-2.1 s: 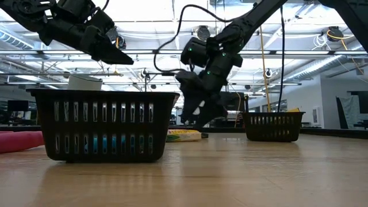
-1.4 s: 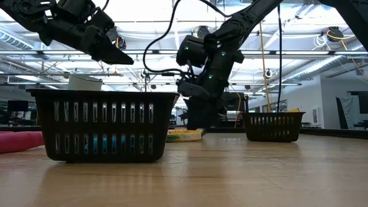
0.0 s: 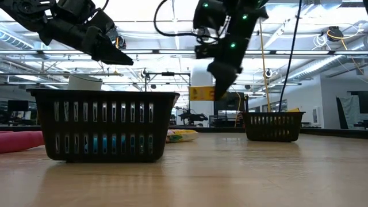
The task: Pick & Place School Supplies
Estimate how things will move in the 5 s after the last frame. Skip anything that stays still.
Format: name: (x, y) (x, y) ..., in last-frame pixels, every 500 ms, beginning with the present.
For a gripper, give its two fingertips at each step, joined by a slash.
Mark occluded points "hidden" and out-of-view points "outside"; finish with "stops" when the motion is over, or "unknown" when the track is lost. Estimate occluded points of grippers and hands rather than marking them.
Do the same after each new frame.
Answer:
yellow crayon box: (208, 93) (252, 100) (266, 108) stops
pink-handled hole punch: (14, 141) (14, 141) (14, 141) (14, 141) (14, 141) (14, 141) (14, 141) (14, 140) (12, 141) (14, 133) (37, 119)
robot's left gripper: (134, 63)/(132, 61) (134, 63)/(132, 61) (134, 63)/(132, 61) (134, 63)/(132, 61) (124, 76)/(121, 72) (72, 83)/(64, 73) outside outside outside outside (36, 127)/(36, 125)
robot's right gripper: (217, 101)/(218, 100) (261, 104)/(262, 104) (280, 119)/(280, 118) (273, 120)/(275, 115) (242, 79)/(245, 75) (247, 56)/(248, 54) (266, 35)/(261, 39) (290, 28)/(277, 34) (293, 29)/(279, 34) (290, 30)/(278, 34) (286, 31)/(276, 35)

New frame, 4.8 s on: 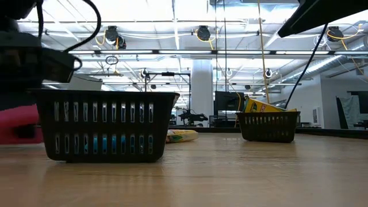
pink-handled hole punch: (20, 124) (61, 110) (103, 97) (128, 89) hidden hidden hidden hidden hidden hidden hidden
robot's left gripper: (26, 142)/(26, 140) (60, 99)/(60, 97) (125, 68)/(125, 67) (140, 100)/(140, 100) (145, 96)/(143, 97) (143, 102)/(141, 103) (141, 117)/(138, 117) (139, 118)/(137, 119) (152, 114)/(145, 116) (157, 87)/(151, 90) (142, 48)/(137, 50)
robot's right gripper: (288, 30)/(278, 34) (284, 32)/(275, 36) (280, 34)/(272, 37) (280, 34)/(272, 37) (279, 33)/(271, 36) (278, 31)/(270, 35) (278, 30)/(270, 34) (271, 34)/(265, 37) (272, 36)/(266, 40) (273, 37)/(266, 40) (252, 61)/(242, 62)

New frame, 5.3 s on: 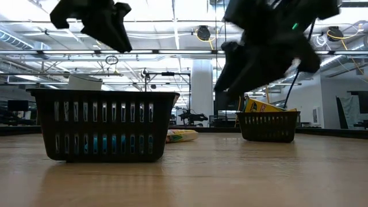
white glue bottle with yellow label: (177, 136) (177, 136) (177, 136) (177, 136) (181, 134) (186, 127) (194, 97) (231, 78) (269, 85) (278, 98) (275, 106)
robot's left gripper: (133, 50)/(128, 52) (132, 63)/(129, 66) (127, 65)/(125, 68) (123, 50)/(122, 51) (121, 52)/(120, 54) (121, 52)/(120, 54) (121, 54)/(120, 56) (122, 57)/(121, 59) (122, 57)/(121, 59) (122, 55)/(120, 56) (122, 54)/(120, 56)
robot's right gripper: (225, 95)/(215, 91) (193, 134)/(182, 120) (186, 134)/(175, 121) (184, 147)/(175, 134) (184, 141)/(182, 137) (187, 134)/(186, 132) (187, 96)/(187, 95) (232, 79)/(231, 78) (271, 81)/(270, 80) (280, 98)/(279, 97) (271, 106)/(270, 104)

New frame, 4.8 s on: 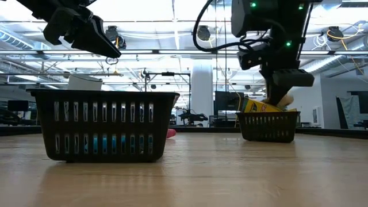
white glue bottle with yellow label: (275, 105) (275, 109) (275, 115) hidden hidden hidden hidden hidden hidden hidden hidden
pink-handled hole punch: (153, 134) (153, 134) (153, 134) (153, 134) (153, 134) (153, 134) (153, 134) (153, 134) (153, 134) (155, 134) (159, 124)
robot's left gripper: (122, 54)/(120, 56) (122, 55)/(120, 56) (122, 55)/(120, 56) (132, 71)/(130, 72) (138, 92)/(136, 93) (139, 93)/(137, 94) (140, 92)/(139, 94) (144, 91)/(143, 92) (144, 90)/(143, 91) (145, 90)/(144, 91) (147, 88)/(146, 88)
robot's right gripper: (273, 105)/(272, 104) (272, 108)/(269, 104) (264, 103)/(260, 93) (211, 55)/(205, 54) (198, 100)/(187, 94) (178, 127)/(169, 119) (171, 133)/(162, 126) (172, 134)/(164, 125) (171, 134)/(162, 125) (168, 139)/(165, 135) (172, 133)/(171, 131)

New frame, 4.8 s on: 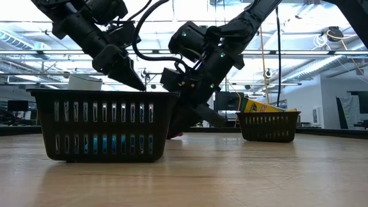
pink-handled hole punch: (159, 133) (159, 110) (159, 86) (152, 80) (148, 75) (149, 78) (147, 82) (140, 88) (137, 101) (143, 87) (148, 73)
robot's left gripper: (146, 89)/(146, 89) (147, 78)/(146, 79) (150, 56)/(150, 53) (148, 70)/(148, 65) (155, 71)/(156, 65) (164, 72)/(165, 69) (162, 75)/(162, 73) (154, 85)/(155, 84) (149, 97)/(150, 96) (150, 107)/(152, 105) (157, 71)/(159, 69)
robot's right gripper: (171, 140)/(170, 138) (175, 116)/(174, 114) (172, 95)/(171, 94) (166, 86)/(165, 85) (162, 82)/(161, 81) (162, 84)/(162, 83) (162, 83)/(161, 80) (171, 64)/(170, 51) (195, 27)/(195, 17) (214, 30)/(212, 22) (214, 29)/(212, 21)

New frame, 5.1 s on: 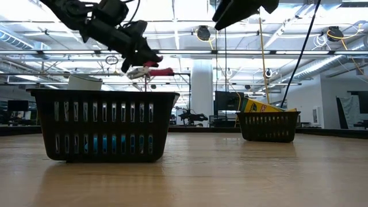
pink-handled hole punch: (149, 70) (138, 84) (136, 88) hidden hidden hidden hidden hidden hidden hidden hidden
robot's left gripper: (158, 66)/(160, 63) (144, 78)/(145, 74) (141, 84)/(143, 80) (137, 91)/(140, 88) (137, 99)/(140, 95) (137, 101)/(143, 94) (139, 97)/(145, 90) (138, 93)/(145, 88) (146, 82)/(153, 78) (134, 44)/(134, 40) (93, 34)/(82, 26)
robot's right gripper: (214, 29)/(213, 21) (222, 28)/(219, 21) (222, 28)/(219, 21) (222, 28)/(219, 21) (221, 27)/(219, 20) (221, 27)/(218, 20) (220, 27)/(218, 20) (220, 27)/(217, 21) (220, 26)/(217, 20) (230, 22)/(224, 22) outside

